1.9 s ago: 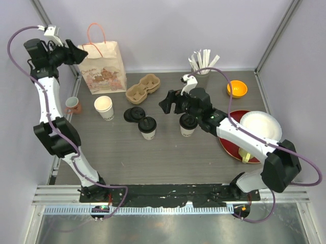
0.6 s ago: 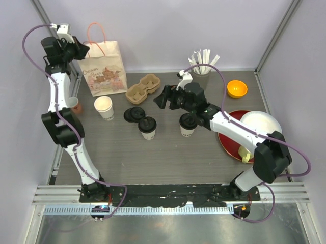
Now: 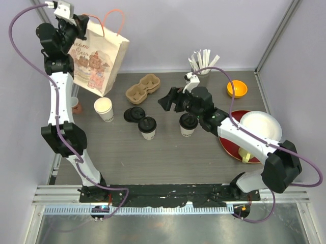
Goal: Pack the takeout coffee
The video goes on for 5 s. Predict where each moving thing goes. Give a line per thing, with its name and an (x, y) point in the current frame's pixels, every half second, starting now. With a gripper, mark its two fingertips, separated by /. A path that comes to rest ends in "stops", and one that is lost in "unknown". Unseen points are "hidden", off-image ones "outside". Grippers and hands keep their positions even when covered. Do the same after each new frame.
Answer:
paper bag with orange handles: (98, 58) (119, 87) (139, 116) (160, 145) (165, 148) (170, 149) (172, 150) (174, 150) (178, 152) stops
robot's left gripper: (87, 16)/(87, 16) (95, 9)/(95, 9) (135, 55)/(135, 56) (167, 112)/(167, 112) (181, 127)/(181, 127) (185, 127)/(185, 127) (183, 122)/(183, 123) (176, 113)/(174, 120) (161, 103)/(165, 109) (144, 95)/(150, 100) (145, 92)/(149, 94)
robot's right gripper: (159, 101)/(172, 99) (170, 88)/(184, 86) (201, 67)/(218, 58) (187, 99)/(201, 87) (189, 122)/(201, 111) (190, 124)/(204, 116) (188, 129)/(192, 127) (193, 129)/(193, 129) (200, 134)/(200, 134) (194, 132)/(204, 130) (197, 122)/(211, 118)

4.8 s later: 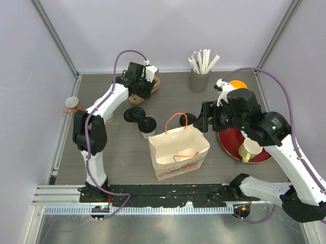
brown pulp cup carrier: (143, 88) (143, 89) (144, 89) (143, 89) (142, 88) (141, 86) (141, 81) (142, 72) (146, 66) (148, 83) (149, 85)
robot's left gripper: (145, 93)/(150, 96) (143, 92)/(146, 94) (144, 95)/(147, 97) (143, 94)/(146, 96) (144, 94)/(144, 94) (142, 90)/(142, 91) (140, 86)/(140, 86) (136, 74)/(136, 74) (137, 78)/(137, 78) (140, 98)/(140, 98) (145, 98)/(144, 98)
robot's right gripper: (194, 124)/(209, 122) (200, 119)/(215, 116) (200, 118)/(215, 116) (199, 119)/(214, 116) (196, 119)/(210, 116) (195, 120)/(210, 117) (195, 120)/(209, 117) (200, 113)/(215, 111) (200, 67)/(214, 67) (143, 71)/(160, 69) (146, 82)/(163, 80)

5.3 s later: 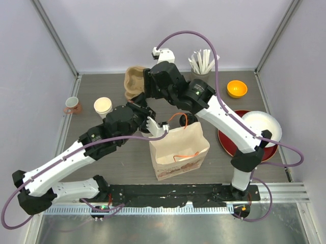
paper bag with orange handles: (179, 151) (179, 151) (179, 151) (179, 151) (179, 151) (179, 152) (181, 154) (182, 155) (179, 154) (181, 158) (179, 158)
brown pulp cup carrier: (150, 83) (149, 82) (155, 79) (183, 77) (184, 125) (186, 135) (186, 141) (179, 151) (177, 157) (179, 160) (179, 161)
robot's left gripper: (144, 94)/(144, 95) (145, 94)/(145, 94) (145, 93)/(145, 100) (139, 103)/(147, 118) (157, 126)/(164, 136) (163, 138)/(164, 139) (164, 140)/(164, 140) (164, 139)/(164, 139) (165, 138)/(165, 138) (166, 141)/(166, 141) (167, 143)/(167, 143)
robot's right gripper: (145, 88)/(160, 85) (149, 84)/(154, 83) (156, 79)/(157, 79) (186, 78)/(187, 78) (192, 124)/(192, 124) (193, 134)/(194, 134) (193, 140)/(194, 139) (186, 149)/(186, 149) (180, 155)/(181, 155) (182, 163)/(183, 163) (179, 163)/(181, 163)

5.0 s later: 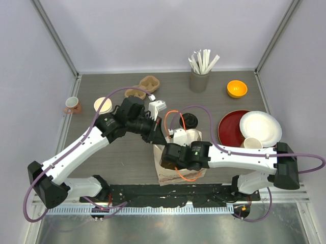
paper bag with orange handles: (179, 158) (180, 159) (181, 161) (182, 161) (182, 160) (183, 161) (182, 160) (182, 158) (182, 158) (183, 155) (185, 150)
robot's left gripper: (167, 143)/(167, 143) (166, 142)/(166, 142) (165, 141)/(165, 141) (166, 141)/(166, 141) (165, 141)/(165, 141) (165, 141)/(165, 141) (163, 139)/(165, 143) (161, 134)/(164, 143) (156, 122)/(162, 132) (142, 118)/(152, 125) (141, 117)/(150, 125)
robot's right gripper: (178, 164)/(182, 163) (169, 168)/(184, 163) (171, 164)/(188, 157) (177, 153)/(193, 146) (189, 121)/(204, 114) (195, 87)/(220, 89) (191, 86)/(213, 86) (184, 94)/(203, 91) (199, 119)/(215, 114) (203, 139)/(211, 137) (205, 132)/(205, 132)

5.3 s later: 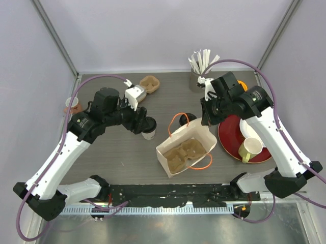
paper bag with orange handles: (186, 147) (184, 145) (189, 142) (200, 135) (198, 133) (196, 132) (200, 137) stops
brown pulp cup carrier: (184, 156) (185, 149) (189, 148) (197, 141) (197, 141) (197, 142) (199, 145) stops
robot's left gripper: (141, 117)/(150, 125) (140, 118)/(149, 126) (140, 121)/(149, 129) (142, 125)/(150, 133) (140, 127)/(148, 135) (139, 128)/(147, 136) (142, 130)/(150, 137) (154, 127)/(158, 136) (173, 120)/(170, 132) (174, 108)/(177, 114) (170, 111)/(175, 111)
robot's right gripper: (203, 124)/(203, 124) (200, 119)/(200, 119) (210, 116)/(210, 116) (221, 110)/(221, 110) (218, 104)/(218, 104) (208, 98)/(208, 98) (217, 106)/(217, 106) (217, 109)/(220, 101) (219, 110)/(226, 99) (221, 96)/(232, 85) (187, 66)/(204, 58)

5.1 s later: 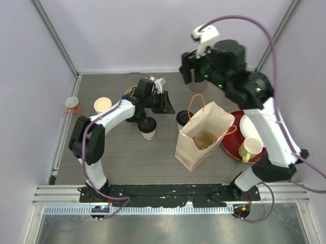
robot's left gripper: (170, 112)/(175, 112) (173, 113)/(177, 112) (174, 115)/(177, 114) (175, 115)/(177, 114) (177, 116)/(179, 115) (180, 116)/(181, 116) (180, 117)/(181, 117) (181, 117)/(181, 117) (175, 112)/(178, 111) (168, 107)/(172, 105) (165, 104)/(169, 103)
robot's right gripper: (181, 68)/(197, 61) (171, 93)/(183, 87) (172, 110)/(180, 106) (181, 120)/(187, 117) (182, 120)/(187, 118) (183, 120)/(185, 119) (183, 119)/(185, 119) (184, 119)/(186, 119) (184, 119)/(185, 119) (184, 118)/(186, 118) (176, 108)/(177, 108)

